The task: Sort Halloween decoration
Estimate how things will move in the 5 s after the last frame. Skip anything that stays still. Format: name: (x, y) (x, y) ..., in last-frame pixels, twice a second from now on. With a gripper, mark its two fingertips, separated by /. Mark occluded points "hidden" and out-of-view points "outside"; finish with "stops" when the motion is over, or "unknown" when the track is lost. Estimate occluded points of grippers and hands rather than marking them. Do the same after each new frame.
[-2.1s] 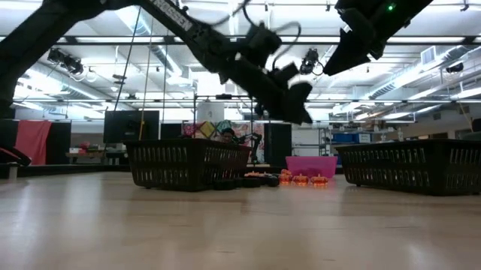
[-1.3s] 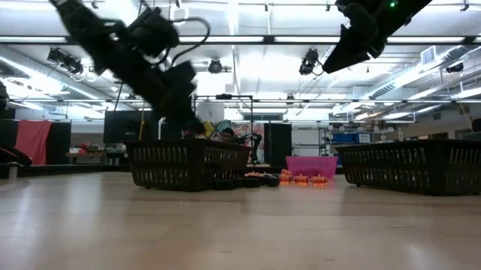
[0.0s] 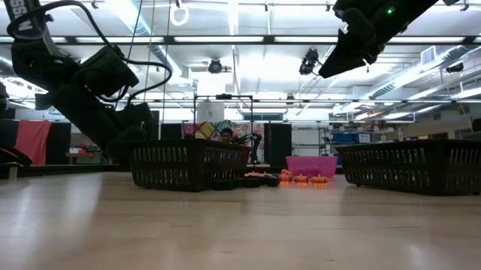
robot's left gripper: (152, 174)/(157, 177) (154, 172)/(156, 176) (158, 171)/(159, 172) (202, 135)/(205, 135) (227, 153)/(229, 154) (230, 161)/(233, 162) (228, 177)/(231, 179) (230, 178)/(231, 179) (232, 177)/(233, 177) (248, 159)/(249, 160) (287, 126)/(289, 126)
robot's right gripper: (319, 74)/(323, 76) (317, 71)/(321, 74) (318, 72)/(321, 74) (313, 66)/(316, 69) stops

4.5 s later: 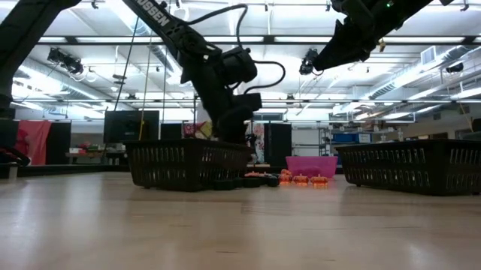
robot's left gripper: (248, 159)/(249, 160) (287, 126)/(289, 126) (307, 139)/(309, 139) (305, 134)/(311, 134) (257, 120)/(260, 121) (182, 141)/(183, 141) (162, 158)/(162, 160) (160, 156)/(159, 157) (155, 144)/(153, 145) (156, 143)/(151, 145) (164, 156)/(158, 161)
robot's right gripper: (313, 66)/(316, 69) (313, 65)/(316, 68) (314, 62)/(317, 65) (317, 65)/(319, 68) (317, 64)/(319, 67) (314, 61)/(316, 64) (313, 59)/(316, 63) (313, 58)/(315, 62) (309, 59)/(312, 63) (306, 70)/(308, 73) (302, 62)/(304, 66)

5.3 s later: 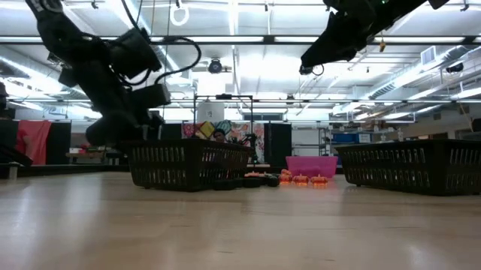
robot's left gripper: (168, 166)/(161, 171) (167, 181)/(163, 183) (169, 179)/(167, 180) (187, 158)/(187, 160) (239, 124)/(240, 125) (290, 132)/(292, 132) (305, 138)/(310, 137) (286, 123)/(292, 124) (233, 83)/(236, 80) (207, 80)/(211, 75) (188, 100)/(190, 97)
robot's right gripper: (302, 60)/(303, 64) (302, 60)/(303, 64) (302, 60)/(303, 64) (302, 60)/(303, 64) (297, 53)/(299, 57) (295, 47)/(297, 52) (295, 45)/(297, 50) (310, 40)/(309, 45) (287, 81)/(289, 83) (255, 131)/(260, 132) (246, 164)/(251, 163)

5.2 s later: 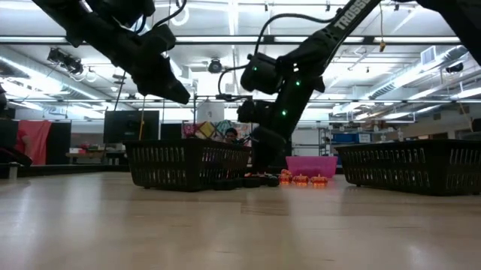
orange pumpkin tea light: (301, 180) (301, 180) (301, 180) (301, 180) (301, 180) (301, 180) (301, 180) (301, 180) (298, 180) (299, 159) hidden
orange pumpkin tea light: (319, 181) (319, 181) (319, 181) (319, 181) (319, 181) (319, 181) (320, 181) (321, 181) (322, 181) (334, 181) (337, 181)
robot's right gripper: (251, 177)/(255, 174) (250, 178)/(252, 176) (250, 164)/(252, 163) (230, 111)/(231, 115) (200, 137)/(202, 141) (232, 110)/(234, 116) (301, 160)/(300, 160) (305, 185)/(304, 182) (301, 184)/(300, 183) (307, 166)/(305, 165) (249, 120)/(250, 123)

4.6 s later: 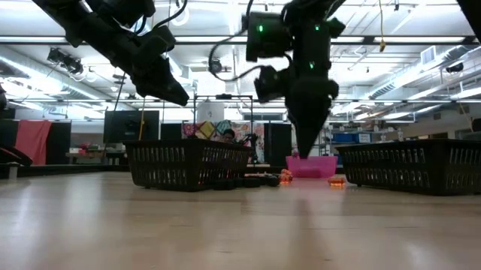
orange pumpkin tea light: (265, 178) (265, 178) (265, 178) (265, 178) (265, 178) (265, 178) hidden hidden hidden (222, 133) hidden
robot's right gripper: (303, 156)/(302, 156) (234, 120)/(235, 124) (224, 137)/(227, 141) (245, 139)/(248, 140) (256, 166)/(259, 165) (262, 178)/(265, 177) (264, 179)/(265, 178) (263, 167)/(264, 166) (224, 124)/(225, 125) (213, 121)/(216, 126) (268, 121)/(268, 124)

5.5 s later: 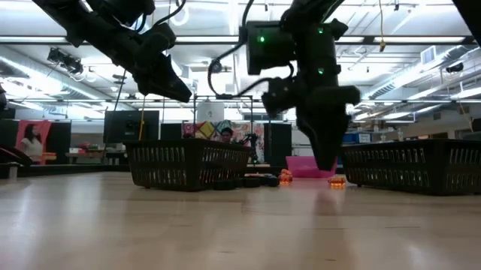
black slotted basket: (412, 167) (412, 167) (419, 167) (426, 167) stops
orange pumpkin tea light: (337, 181) (337, 181) (341, 181) (348, 181) (348, 181) (343, 177) (336, 169) (328, 161) (247, 131) (211, 137) hidden
robot's right gripper: (329, 170)/(323, 169) (338, 187)/(330, 184) (335, 186)/(330, 184) (338, 167)/(333, 166) (345, 175)/(332, 171) (354, 185)/(343, 180) (345, 183)/(340, 181) (326, 161)/(321, 160) (216, 108)/(215, 111) (208, 129)/(209, 132) (255, 135)/(255, 135)

